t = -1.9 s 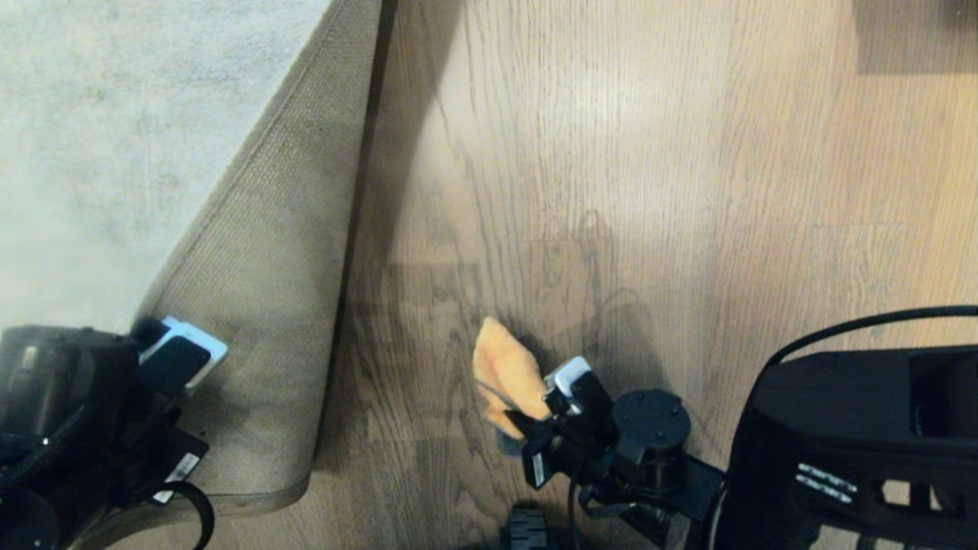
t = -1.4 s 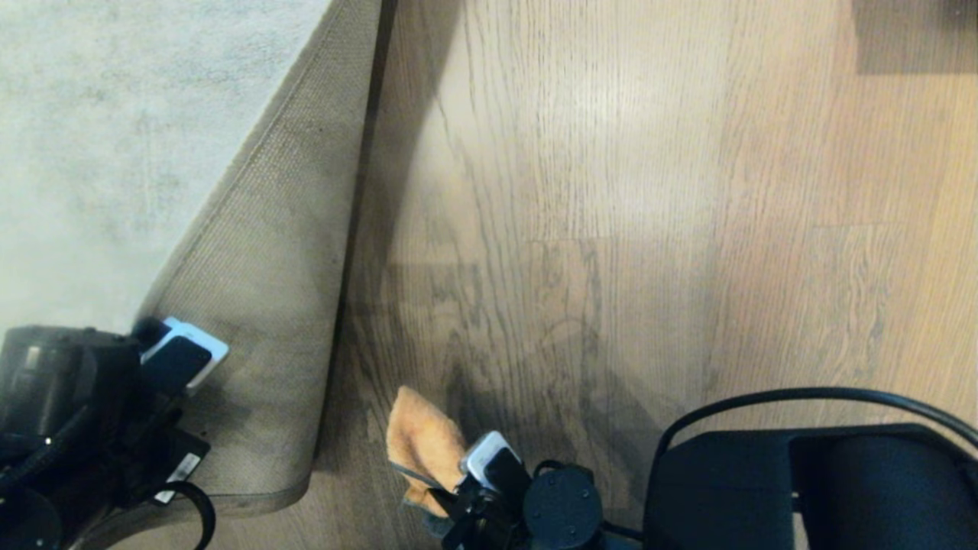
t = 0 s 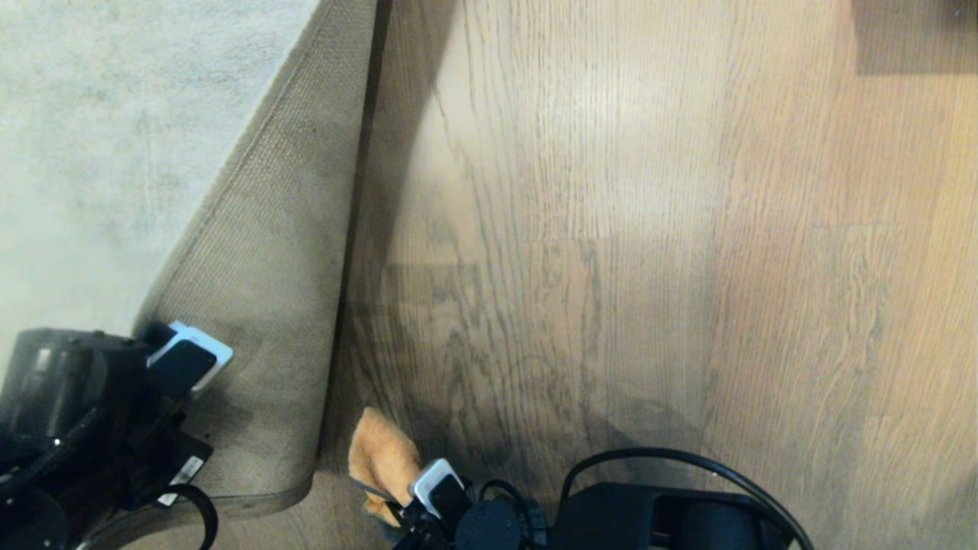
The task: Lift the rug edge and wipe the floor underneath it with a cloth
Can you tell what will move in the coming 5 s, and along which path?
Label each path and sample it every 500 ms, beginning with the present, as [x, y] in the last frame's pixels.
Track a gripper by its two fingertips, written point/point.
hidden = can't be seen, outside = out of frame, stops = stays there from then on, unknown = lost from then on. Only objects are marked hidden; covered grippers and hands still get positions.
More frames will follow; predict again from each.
orange cloth: [385, 469] [393, 447] [428, 420] [465, 398] [502, 375] [543, 352] [572, 352] [471, 413] [420, 456] [435, 441] [473, 401]
robot's right gripper: [392, 489]/[402, 480] [400, 469]/[410, 460] [433, 441]/[442, 435] [462, 423]/[471, 417] [507, 392]/[516, 388] [572, 357]/[581, 354] [599, 363]/[609, 359] [477, 443]/[487, 434] [416, 488]/[426, 479] [441, 465]/[451, 457] [476, 424]/[485, 418]

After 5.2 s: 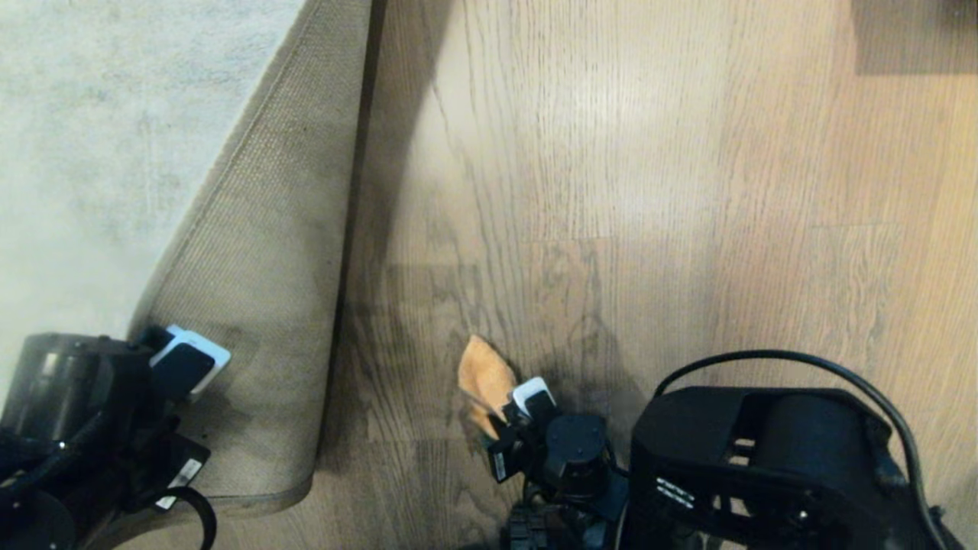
orange cloth: [487, 387] [565, 343] [600, 341] [462, 430] [404, 463] [431, 438] [463, 406] [498, 377] [559, 350] [595, 338] [645, 326]
robot's right gripper: [494, 407]/[503, 403] [591, 352]/[600, 349] [611, 357]/[620, 354] [467, 456]/[478, 446] [407, 486]/[418, 477] [429, 469]/[438, 461] [468, 426]/[477, 421] [503, 398]/[512, 393] [566, 371]/[575, 367] [592, 356]/[603, 352] [632, 350]/[643, 346]

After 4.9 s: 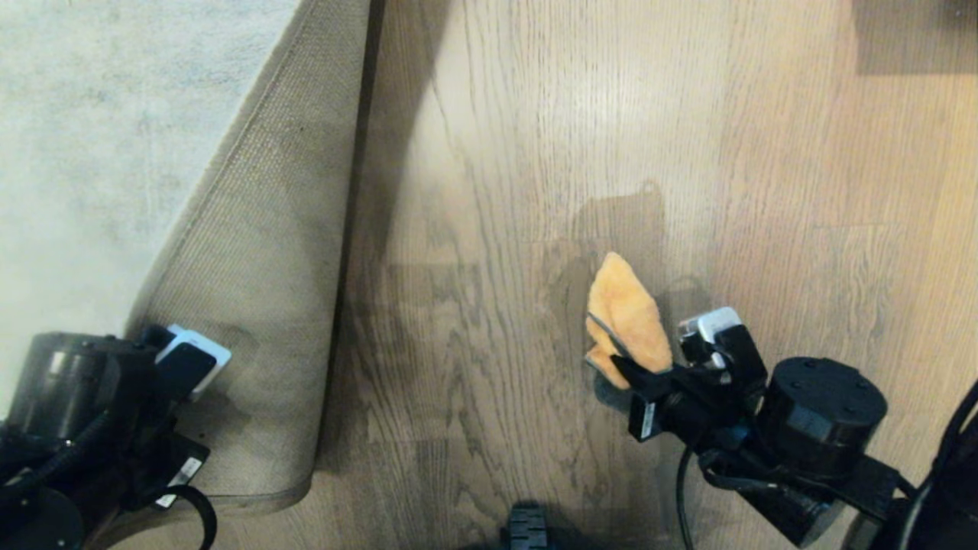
orange cloth: [625, 327] [773, 321] [893, 303] [955, 301] [966, 319] [967, 363] [970, 422] [970, 484] [971, 532] stops
robot's right gripper: [622, 350]/[633, 346] [752, 348]/[765, 346] [904, 323]/[921, 324] [976, 305]/outside outside outside outside outside outside stops

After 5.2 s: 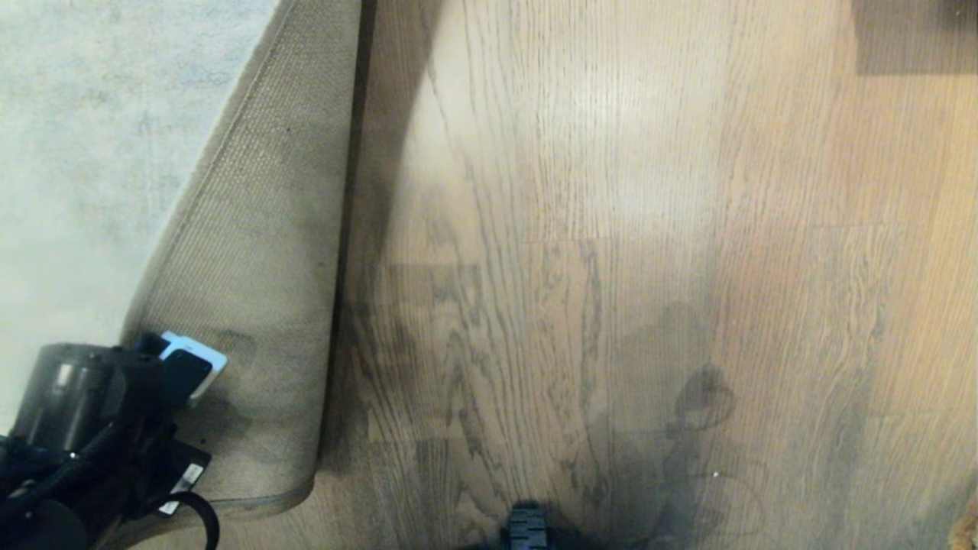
light grey rug: [171, 246] [170, 247] [172, 247] [173, 247] [178, 243] [185, 238] [194, 231] [207, 226] [218, 221] [223, 215] [223, 214]
robot's left gripper: [178, 444]/[186, 448] [178, 449]/[186, 452] [184, 448]/[191, 451] [186, 447]/[194, 450] [191, 446]/[198, 449] [178, 436]/[213, 451] [175, 418]/[249, 445] [192, 403]/[283, 424] [205, 380]/[305, 392] [212, 333]/[316, 334] [215, 310]/[321, 307]

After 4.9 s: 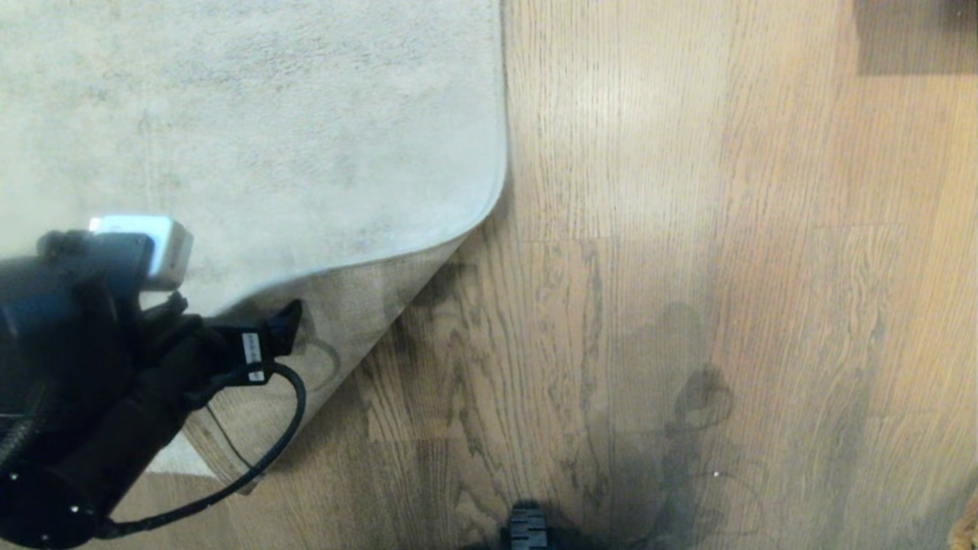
light grey rug: [223, 214] [223, 214] [254, 242] stops
robot's left gripper: [214, 315]/[319, 313] [212, 295]/[320, 290] [200, 273]/[312, 263] [205, 300]/[317, 299] [211, 358]/[318, 371] [228, 386]/[292, 395] [267, 405]/[269, 406] [275, 453]/[278, 453] [303, 511]/[305, 513] [345, 506]/[347, 507] [406, 479]/[408, 480]

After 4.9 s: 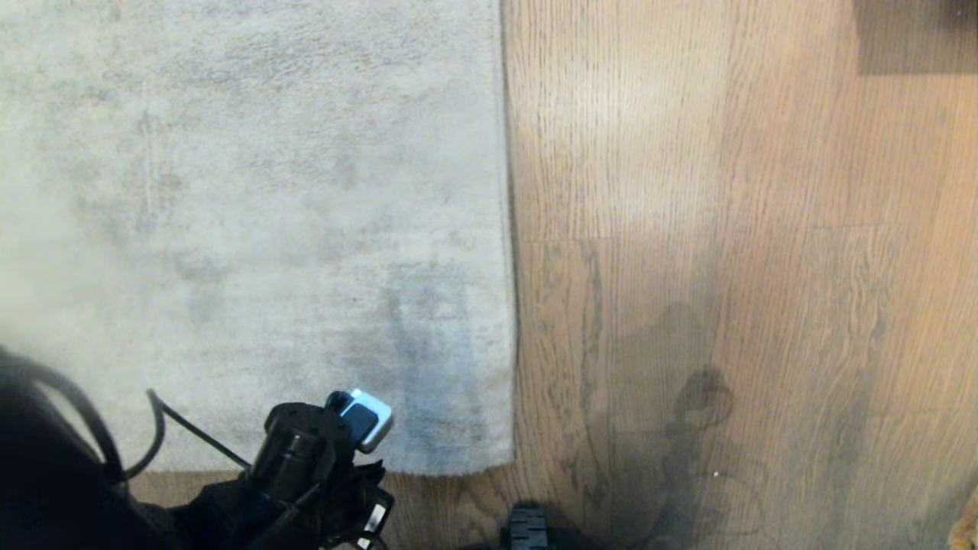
robot's left gripper: [392, 485]/[393, 486] [439, 459]/[440, 460] [452, 455]/[454, 456] [463, 441]/[465, 442] [467, 437]/[469, 438] [466, 420]/[468, 421] [431, 397]/[433, 398] [336, 404]/[338, 404] [208, 461]/[210, 462] [139, 545]/[142, 546] outside

